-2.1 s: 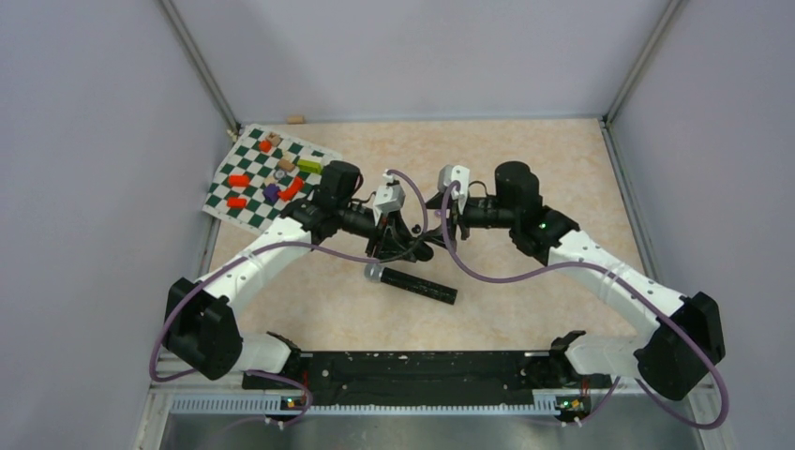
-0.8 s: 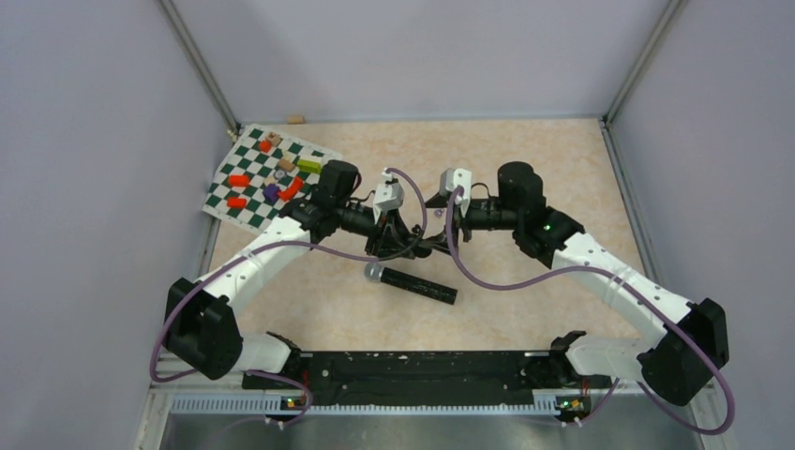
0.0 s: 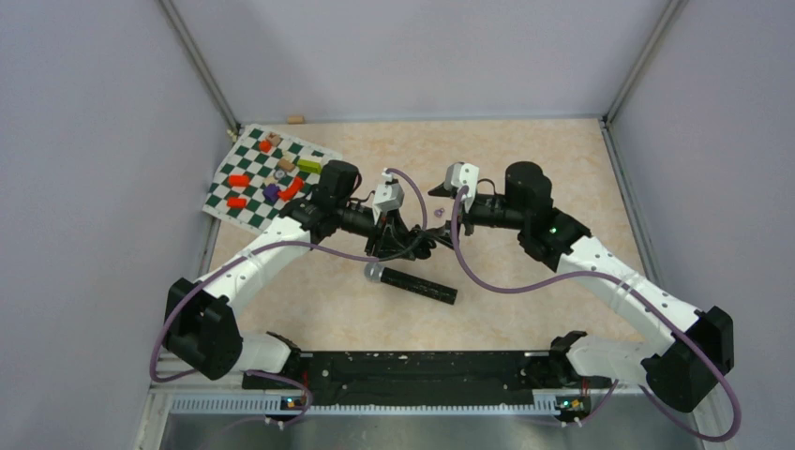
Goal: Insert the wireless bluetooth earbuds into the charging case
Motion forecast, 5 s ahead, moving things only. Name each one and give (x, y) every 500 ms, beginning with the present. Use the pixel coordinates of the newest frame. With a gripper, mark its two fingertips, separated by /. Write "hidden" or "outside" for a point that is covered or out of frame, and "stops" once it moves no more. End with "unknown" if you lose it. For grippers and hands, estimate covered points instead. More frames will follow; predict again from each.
robot's right gripper: (419, 231)/(427, 194) (416, 233)/(424, 197) (414, 233)/(422, 197) (414, 236)/(420, 200) (416, 241)/(420, 204) (417, 239)/(422, 202) (419, 232)/(419, 222) (417, 234)/(419, 211) stops

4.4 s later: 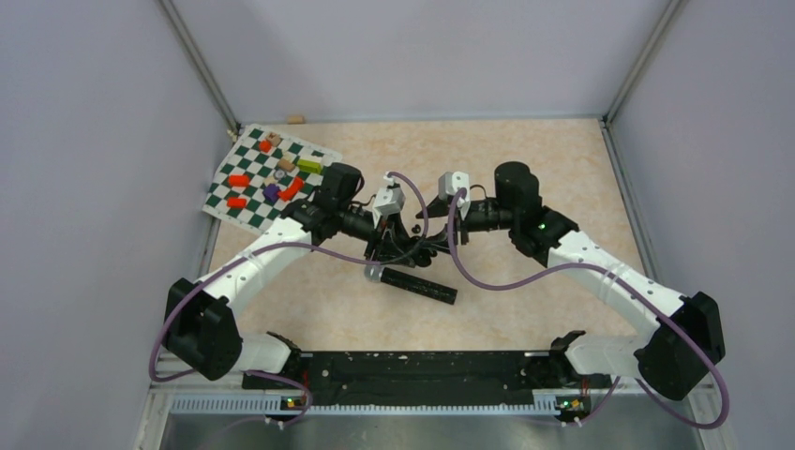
black charging case: (421, 256) (418, 248) (414, 239) (384, 218) (382, 222) (381, 223) (382, 227) (388, 235) (400, 247) stops
robot's left gripper: (418, 254)/(416, 263) (418, 253)/(416, 262) (412, 245)/(411, 253) (380, 219)/(380, 229) (376, 226)/(377, 236) (377, 224)/(378, 234) (378, 224)/(379, 234) (379, 229)/(380, 239) (395, 243)/(395, 253) stops
robot's right gripper: (415, 244)/(415, 219) (415, 244)/(415, 216) (426, 224)/(431, 195) (424, 213)/(433, 199) (421, 222)/(425, 220) (414, 234)/(419, 227) (429, 242)/(430, 232) (429, 231)/(431, 212) (416, 238)/(414, 198) (401, 249)/(400, 211) (397, 252)/(399, 216)

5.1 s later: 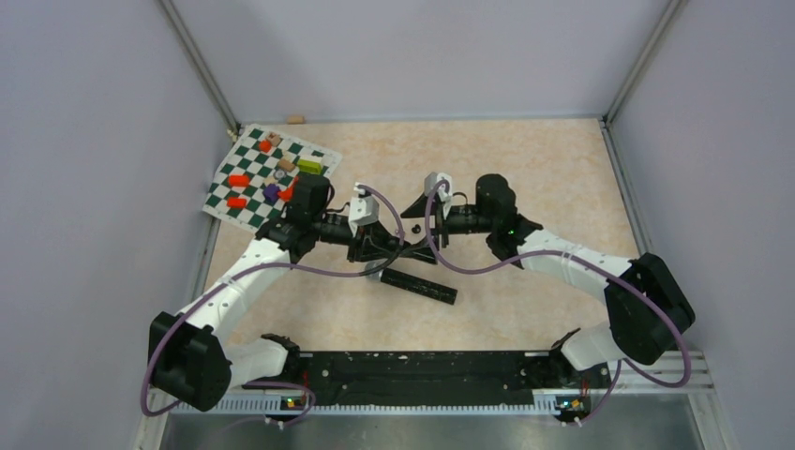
black charging case: (401, 247) (402, 249) (401, 249) (383, 242) (364, 234) (355, 230) stops
robot's left gripper: (399, 245)/(398, 255) (400, 248)/(399, 258) (399, 250)/(399, 260) (372, 233)/(373, 242) (354, 230)/(357, 239) stops
robot's right gripper: (398, 251)/(400, 215) (402, 246)/(404, 211) (408, 238)/(407, 201) (430, 215)/(436, 176) (434, 239)/(436, 212) (427, 229)/(427, 219) (423, 235)/(422, 229) (419, 236)/(418, 231) stops

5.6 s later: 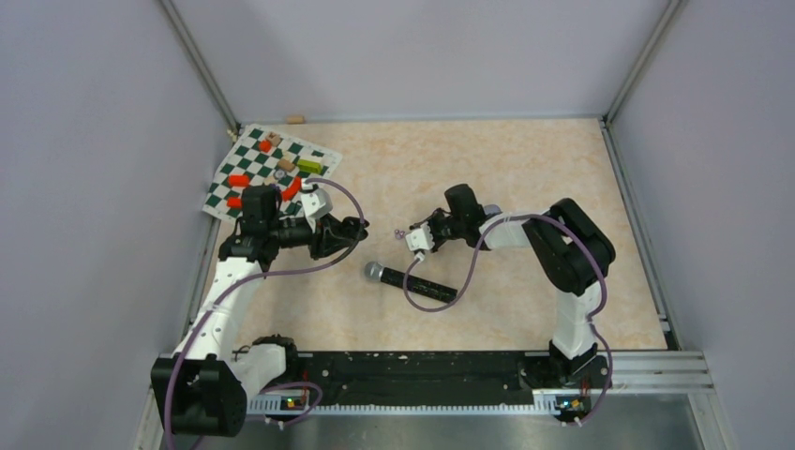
black charging case: (355, 229) (355, 229) (356, 230) (387, 223) (403, 229) (405, 231) stops
black earbud: (416, 229) hidden (416, 206) (420, 202) (422, 221) (419, 230) (414, 235) stops
robot's left gripper: (353, 232)/(356, 240) (353, 232)/(356, 240) (356, 233)/(358, 241) (384, 223)/(385, 233) (398, 231)/(398, 240) stops
robot's right gripper: (414, 231)/(413, 228) (417, 233)/(416, 230) (419, 208)/(419, 205) (427, 204)/(427, 202) (428, 221)/(428, 219) (424, 230)/(424, 228) (414, 237)/(414, 236) stops

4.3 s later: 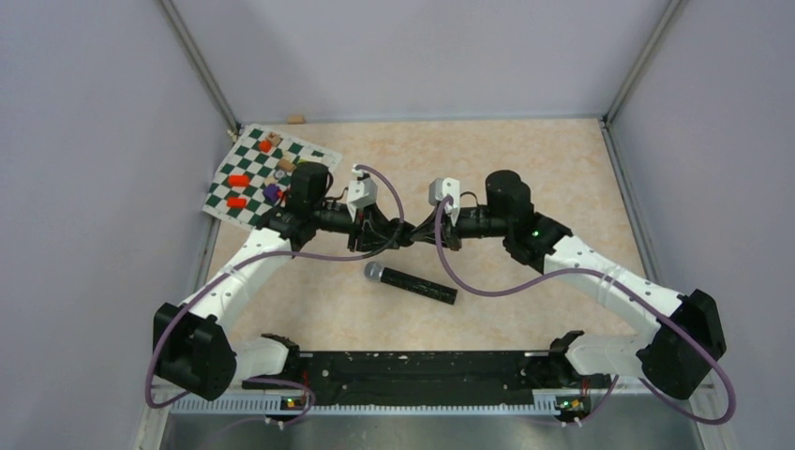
black charging case: (404, 232) (405, 235) (405, 238) (406, 241) (406, 242) (405, 244) (404, 246) (404, 248) (406, 235) (404, 209) (398, 197)
robot's left gripper: (401, 236)/(400, 245) (401, 236)/(400, 245) (401, 236)/(400, 245) (402, 243)/(400, 253) (402, 246)/(400, 255) (401, 246)/(400, 255) (401, 246)/(399, 255) (401, 246)/(400, 256) (402, 233)/(402, 242) (400, 210)/(404, 216) (398, 201)/(403, 200)
robot's right gripper: (409, 236)/(409, 235) (409, 240)/(409, 232) (423, 223)/(425, 210) (420, 221)/(427, 200) (417, 226)/(424, 202) (416, 234)/(420, 208) (415, 237)/(419, 211) (416, 241)/(419, 214) (420, 221)/(432, 189) (452, 181)/(480, 156) (464, 171)/(495, 150)

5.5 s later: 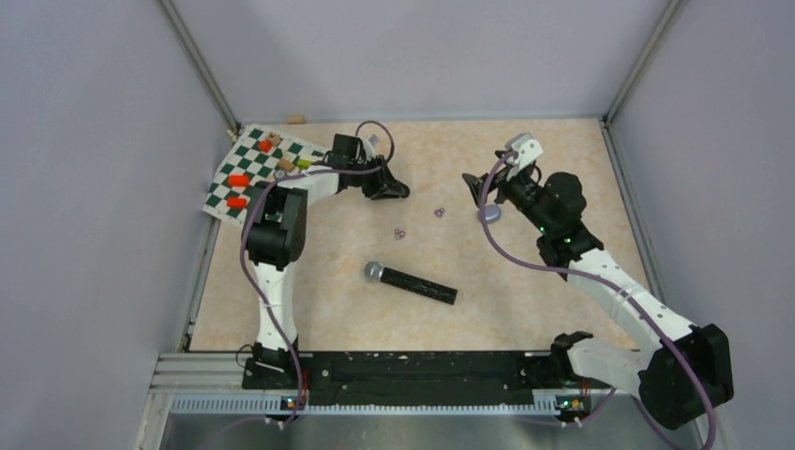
robot's left gripper: (399, 195)/(404, 192) (398, 199)/(408, 192) (386, 201)/(407, 191) (321, 147)/(354, 155) (319, 215)/(346, 238) (330, 223)/(353, 249) stops
robot's right gripper: (465, 172)/(496, 151) (467, 171)/(498, 150) (469, 170)/(500, 150) (474, 177)/(507, 154) (487, 194)/(511, 163) (497, 211)/(518, 182) (507, 200)/(536, 181) (508, 201)/(537, 181) (504, 224)/(528, 201) (501, 212)/(528, 191) (493, 204)/(521, 184)

